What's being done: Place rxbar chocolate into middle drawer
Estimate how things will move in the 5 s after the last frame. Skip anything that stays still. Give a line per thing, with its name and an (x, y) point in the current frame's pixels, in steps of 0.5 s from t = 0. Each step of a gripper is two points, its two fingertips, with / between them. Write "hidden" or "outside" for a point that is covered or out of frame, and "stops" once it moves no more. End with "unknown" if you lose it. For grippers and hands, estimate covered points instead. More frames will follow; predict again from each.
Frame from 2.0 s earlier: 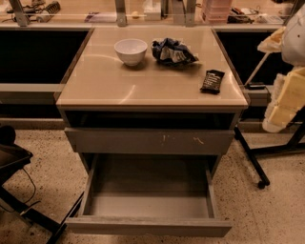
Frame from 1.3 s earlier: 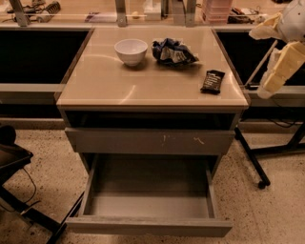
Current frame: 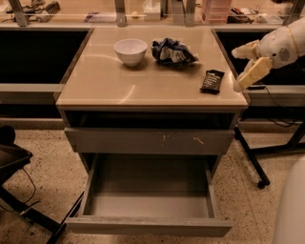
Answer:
black chocolate rxbar: (213, 81) (213, 81) (213, 81) (213, 81) (213, 81) (212, 81) (210, 82) (212, 82) (233, 69) (247, 59) (244, 58)
robot gripper: (236, 88)/(233, 53) (226, 89)/(226, 59) (216, 91)/(219, 64) (208, 91)/(214, 68) (204, 90)/(212, 69) (202, 86)/(210, 71) (204, 81)/(207, 72) (212, 72)/(211, 68) (234, 55)/(233, 51) (251, 42)/(250, 37) (249, 42)/(248, 37)

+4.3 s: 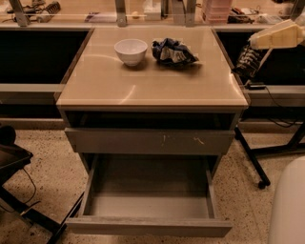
black chocolate rxbar: (249, 60) (245, 57) (243, 58) (279, 50) (293, 46) (296, 47) (298, 49) (298, 51) (280, 72) (253, 102) (227, 133)
robot gripper: (251, 44)/(250, 39) (250, 41)/(249, 37) (248, 43)/(247, 39) (290, 31)/(289, 26) outside outside outside outside outside outside (235, 122)/(239, 117)

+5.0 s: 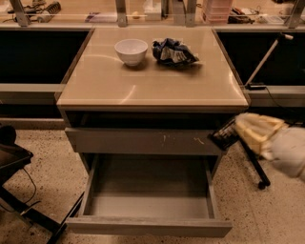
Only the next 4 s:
black chocolate rxbar: (227, 133) (198, 165) (191, 174) (185, 183) (173, 197) (171, 200) (168, 203) (169, 202) (171, 202)
robot gripper: (235, 122)/(239, 117) (200, 154)/(203, 150) (193, 163)/(196, 159) (186, 172)/(189, 169) (175, 188)/(177, 184) (173, 190)/(175, 187) (171, 193)/(173, 190) (168, 196)/(178, 188) (159, 204)/(192, 183)

